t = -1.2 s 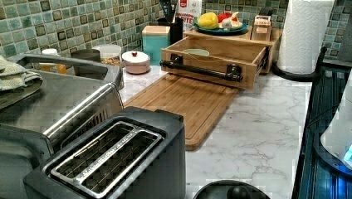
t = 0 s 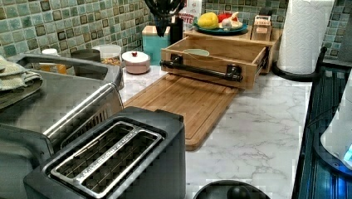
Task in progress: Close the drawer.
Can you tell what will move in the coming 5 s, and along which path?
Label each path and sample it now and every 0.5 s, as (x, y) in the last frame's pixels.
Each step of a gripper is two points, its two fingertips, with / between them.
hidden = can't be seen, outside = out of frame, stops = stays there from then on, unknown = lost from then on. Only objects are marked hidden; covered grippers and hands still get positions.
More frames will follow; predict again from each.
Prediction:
wooden drawer with black handle: (214, 61) (214, 61) (214, 61) (214, 61) (214, 61) (214, 61) (216, 59) (218, 57) (221, 55) (224, 52) (228, 49)
black robot gripper: (159, 36)/(162, 36) (165, 56)/(168, 56) (168, 69)/(172, 69) (168, 75)/(172, 75) (175, 88)/(179, 88) (192, 94)/(196, 94) (194, 87)/(198, 87) (197, 81)/(200, 81) (199, 75)/(202, 75) (203, 70)/(206, 70) (207, 65)/(210, 65)

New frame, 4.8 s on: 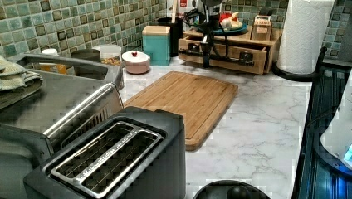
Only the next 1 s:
black robot gripper: (205, 68)/(207, 68) (210, 62)/(213, 62) (211, 60)/(214, 60)

